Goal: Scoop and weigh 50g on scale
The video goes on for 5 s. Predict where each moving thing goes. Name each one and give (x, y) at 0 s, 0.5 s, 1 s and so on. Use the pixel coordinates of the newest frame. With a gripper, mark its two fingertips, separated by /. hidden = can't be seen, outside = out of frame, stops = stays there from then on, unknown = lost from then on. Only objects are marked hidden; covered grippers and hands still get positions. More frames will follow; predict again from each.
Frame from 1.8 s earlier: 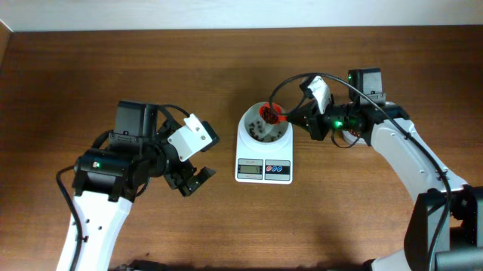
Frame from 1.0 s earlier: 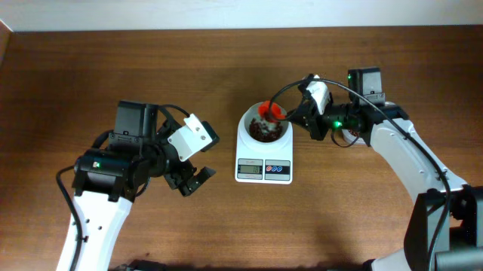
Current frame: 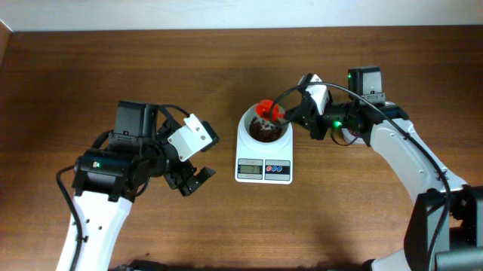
red measuring scoop: (277, 112) (277, 112) (279, 110) (276, 110) (277, 110) (288, 99) (390, 120) (389, 127) (385, 130) (382, 129) (379, 130)
robot's right gripper: (286, 114)/(286, 114) (288, 113)/(288, 113) (289, 113)/(289, 113) (285, 111)/(285, 111) (287, 113)/(287, 112) (301, 103)/(301, 103) (395, 123)/(395, 123) (394, 135)/(395, 135) (382, 133)/(382, 133) (378, 132)/(379, 132) (377, 132)/(377, 132)

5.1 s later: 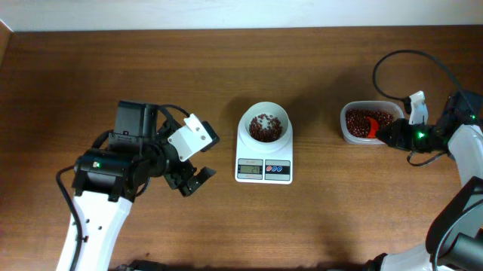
red measuring scoop: (379, 130) (380, 131) (391, 130) (387, 123) (390, 123) (378, 116) (337, 112) (294, 113) (280, 115) stops
robot's right gripper: (376, 134)/(377, 134) (376, 135)/(376, 135) (392, 135)/(392, 135) (393, 127)/(393, 127) (397, 128)/(397, 128) (396, 121)/(396, 121) (345, 119)/(345, 119) (304, 115)/(304, 115) (289, 117)/(289, 117) stops

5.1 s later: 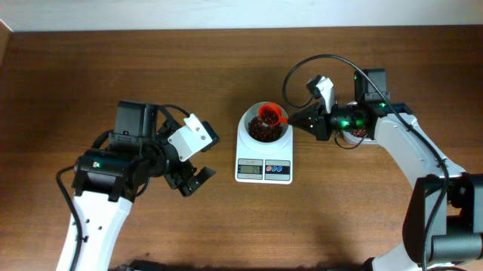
red measuring scoop: (279, 117) (282, 113) (282, 114) (280, 115) (279, 114) (281, 112) (281, 112) (280, 112) (281, 109) (278, 108) (309, 101)
robot's right gripper: (290, 119)/(290, 119) (291, 116)/(291, 116) (291, 115)/(291, 115) (290, 117)/(290, 117) (290, 115)/(290, 115) (291, 115)/(291, 115) (291, 115)/(291, 115) (291, 116)/(291, 116) (289, 113)/(290, 113) (294, 108)/(294, 108) (295, 108)/(295, 108)

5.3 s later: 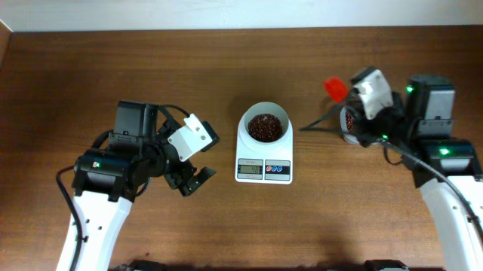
red measuring scoop: (343, 94) (377, 129) (388, 129) (362, 115) (312, 116) (285, 120) (283, 118) (279, 118) (275, 117) (335, 120) (376, 120)
robot's right gripper: (350, 107)/(351, 107) (376, 134)/(377, 134) (387, 131)/(387, 131) (392, 120)/(392, 120) (310, 118)/(310, 118) (290, 123)/(290, 122) (290, 120)/(290, 120) (289, 118)/(289, 118) (285, 120)/(285, 120) (328, 122)/(329, 122) (392, 132)/(392, 132)

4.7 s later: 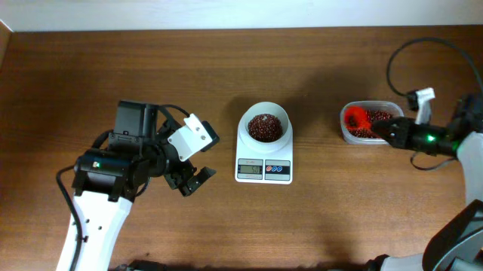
red measuring scoop: (365, 122) (384, 119) (365, 153) (345, 188) (329, 204) (342, 193) (348, 186) (341, 181) (344, 180) (326, 196) (324, 199)
robot's right gripper: (372, 127)/(372, 127) (383, 127)/(383, 127) (390, 135)/(391, 135) (356, 204)/(357, 204) (327, 215)/(327, 215) (346, 199)/(346, 199) (348, 191)/(352, 195) (340, 183)/(358, 202) (344, 182)/(362, 203) (353, 185)/(367, 202) (344, 182)/(354, 195)

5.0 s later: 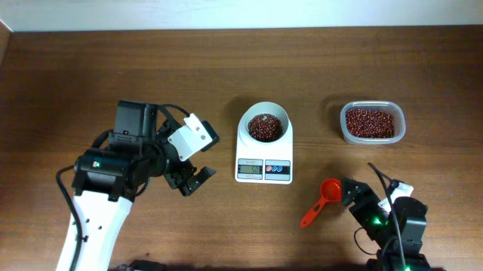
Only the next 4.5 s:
red measuring scoop: (324, 199) (324, 199) (323, 192) (344, 190) (356, 191) (367, 192) (374, 190) (376, 187) stops
robot's right gripper: (344, 182)/(354, 195) (344, 187)/(350, 195) (335, 187)/(335, 187) (357, 181)/(357, 181) (387, 184)/(387, 184) (366, 176)/(396, 195) (364, 170)/(395, 190) (368, 169)/(400, 190) (363, 171)/(398, 186) (368, 176)/(404, 187)

